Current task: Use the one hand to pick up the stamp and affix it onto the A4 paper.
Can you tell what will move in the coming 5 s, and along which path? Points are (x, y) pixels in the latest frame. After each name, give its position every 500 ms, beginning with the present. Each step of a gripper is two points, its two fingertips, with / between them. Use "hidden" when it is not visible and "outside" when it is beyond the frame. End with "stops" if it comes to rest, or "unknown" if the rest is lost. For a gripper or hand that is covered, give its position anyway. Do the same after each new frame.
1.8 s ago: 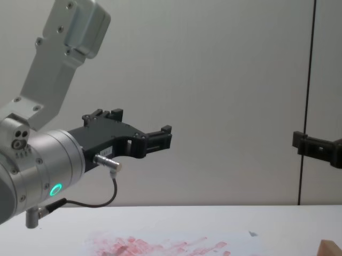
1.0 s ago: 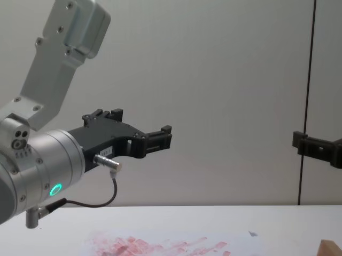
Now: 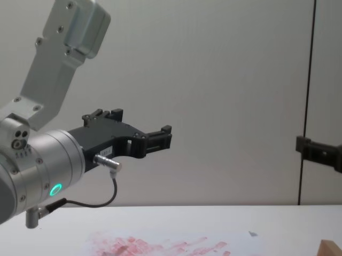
wooden block stamp: (331, 252) (331, 252) (331, 252) (331, 252) (331, 252) (326, 246) (316, 233) (305, 220) (254, 219) hidden hidden
right gripper: (300, 143)/(341, 134) (330, 191)/(341, 181) (337, 222)/(341, 211) (328, 240)/(341, 230) (321, 249)/(341, 239) (314, 245)/(337, 237) (306, 227)/(325, 221) (299, 210)/(314, 204) (248, 209)/(263, 203) (223, 241)/(238, 238) (220, 255)/(235, 255)

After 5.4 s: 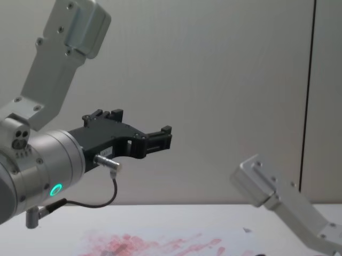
wooden block stamp: hidden hidden (254, 161) (285, 191) (318, 225) (322, 246) (319, 251) stops
right gripper: (220, 255)/(235, 255) (232, 216)/(246, 213) (243, 175)/(257, 170) (277, 198)/(292, 192) (309, 233)/(324, 227) (313, 254)/(328, 248) (309, 255)/(324, 253) (296, 255)/(332, 249) (293, 255)/(335, 247) (293, 255)/(334, 245) (291, 244)/(334, 226)

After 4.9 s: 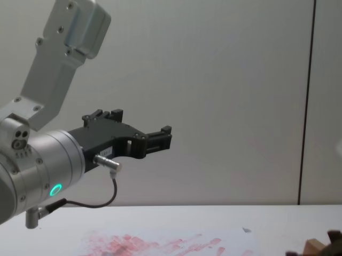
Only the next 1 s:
right gripper: (291, 255)/(334, 237) (288, 198)/(335, 183) (296, 143)/(341, 133)

